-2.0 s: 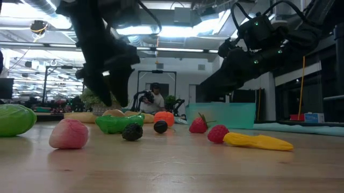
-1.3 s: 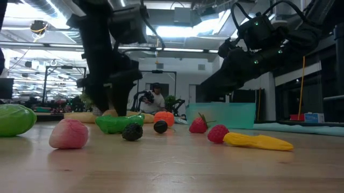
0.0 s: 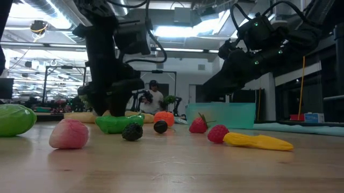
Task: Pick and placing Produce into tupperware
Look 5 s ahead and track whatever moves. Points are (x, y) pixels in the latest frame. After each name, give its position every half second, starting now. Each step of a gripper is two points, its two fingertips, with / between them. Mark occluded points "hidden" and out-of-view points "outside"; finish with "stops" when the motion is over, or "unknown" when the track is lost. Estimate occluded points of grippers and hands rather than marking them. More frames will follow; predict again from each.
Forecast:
tan potato: (114, 117) (113, 116) (114, 96) (115, 74) (115, 56) (116, 48) (116, 40) (124, 45) (147, 53) (177, 59) (195, 65)
robot's left gripper: (109, 125)/(119, 127) (111, 124)/(117, 125) (119, 88)/(122, 87) (114, 70)/(116, 68) (118, 63)/(119, 59) (125, 52)/(125, 47) (124, 46)/(122, 40) (129, 51)/(129, 46) (152, 61)/(155, 57) (179, 65)/(183, 63) (201, 67)/(207, 64)
robot's right gripper: (202, 89)/(201, 94) (202, 89)/(201, 94) (202, 88)/(201, 94) (202, 85)/(200, 91) (216, 45)/(212, 53) (243, 40)/(235, 47) (258, 48)/(245, 55) (257, 45)/(245, 54) (257, 45)/(245, 54) (256, 46)/(244, 55) (253, 50)/(244, 58)

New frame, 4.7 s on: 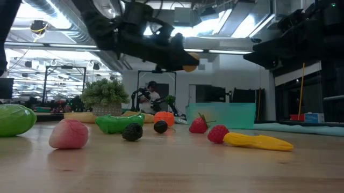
tan potato: (190, 62) (199, 68) (199, 69) (200, 74) (206, 87) (210, 105) (211, 117) stops
robot's left gripper: (194, 67)/(199, 64) (202, 70)/(207, 68) (199, 76)/(204, 73) (199, 73)/(203, 70) (208, 97)/(213, 95) (209, 101)/(214, 99) (209, 99)/(215, 98) (204, 77)/(208, 75) (188, 61)/(191, 58) (144, 40)/(143, 36) (113, 39)/(106, 32)
robot's right gripper: (253, 48)/(243, 56) (254, 53)/(244, 61) (254, 55)/(244, 63) (254, 55)/(244, 63) (254, 55)/(245, 64) (255, 57)/(245, 66) (255, 59)/(245, 68) (257, 61)/(246, 71) (260, 62)/(247, 72) (259, 59)/(246, 69) (257, 50)/(244, 61)

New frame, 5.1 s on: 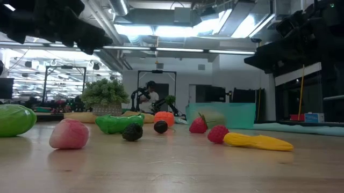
red strawberry with green stem: (199, 125) (199, 125) (199, 125) (199, 125) (199, 125) (199, 125) (199, 125) (199, 125) (197, 123) (193, 111) (206, 80)
robot's left gripper: (112, 42)/(105, 35) (110, 52)/(99, 45) (110, 52)/(99, 45) (110, 52)/(99, 45) (110, 52)/(99, 46) stops
robot's right gripper: (257, 50)/(244, 60) (262, 41)/(246, 53) (263, 47)/(244, 55) (246, 84)/(231, 83) (220, 108)/(213, 105) (211, 127)/(207, 121) (209, 130)/(206, 125) (208, 128)/(206, 125) (207, 127)/(206, 126) (202, 122)/(202, 122) (210, 74)/(210, 74)

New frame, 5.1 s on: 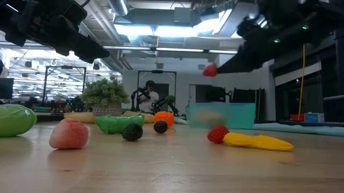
red strawberry with green stem: (211, 71) (224, 62) (228, 68) (226, 78) (221, 88) (221, 89) (223, 100) hidden hidden hidden hidden
robot's left gripper: (109, 55)/(98, 48) (109, 54)/(98, 48) (112, 57)/(104, 52) (112, 57)/(105, 53) (114, 59)/(108, 55) stops
robot's right gripper: (218, 72)/(218, 72) (233, 63)/(233, 63) (233, 71)/(233, 71) (232, 77)/(232, 77) (227, 85)/(227, 85) (226, 85)/(226, 85) (228, 99)/(228, 99) (230, 108)/(230, 108) (226, 105)/(228, 106) (209, 83)/(211, 85) (207, 82)/(209, 84)

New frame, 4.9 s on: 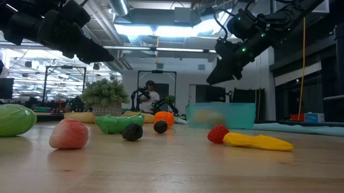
robot's left gripper: (113, 59)/(108, 54) (113, 59)/(108, 54) (113, 59)/(108, 54) (98, 38)/(87, 30) (76, 36)/(62, 23) (56, 23)/(39, 4) (29, 27)/(19, 9) (10, 50)/outside (8, 48)/outside (17, 50)/(7, 40) (20, 51)/(10, 40)
robot's right gripper: (207, 82)/(209, 84) (207, 82)/(209, 84) (203, 78)/(206, 82) (202, 77)/(207, 83) (201, 74)/(204, 81) (201, 73)/(203, 80) (194, 92)/(196, 95) (192, 63)/(188, 69) (194, 47)/(186, 55) stops

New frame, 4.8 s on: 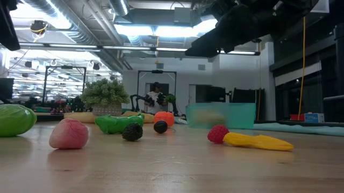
light green cucumber: (12, 120) (12, 120) (12, 120) (12, 120) (12, 120) (12, 120) (12, 120) (12, 120) (12, 120) (12, 120) (31, 100)
robot's left gripper: (19, 50)/(10, 41) (22, 53)/(7, 39) (23, 53)/(8, 39) (37, 56)/(31, 45) (27, 82)/(16, 82) (29, 103)/(10, 108) (25, 118)/(5, 127) (27, 129)/(4, 140) (30, 129)/(2, 140) (26, 130)/(5, 139) (35, 123)/(19, 130)
robot's right gripper: (193, 45)/(185, 53) (193, 45)/(186, 53) (201, 26)/(188, 38) (207, 19)/(191, 35) (208, 17)/(192, 33) (208, 16)/(192, 33) (208, 17)/(192, 33) (209, 16)/(192, 33) (209, 16)/(192, 33) (209, 16)/(192, 33) (209, 13)/(193, 32)

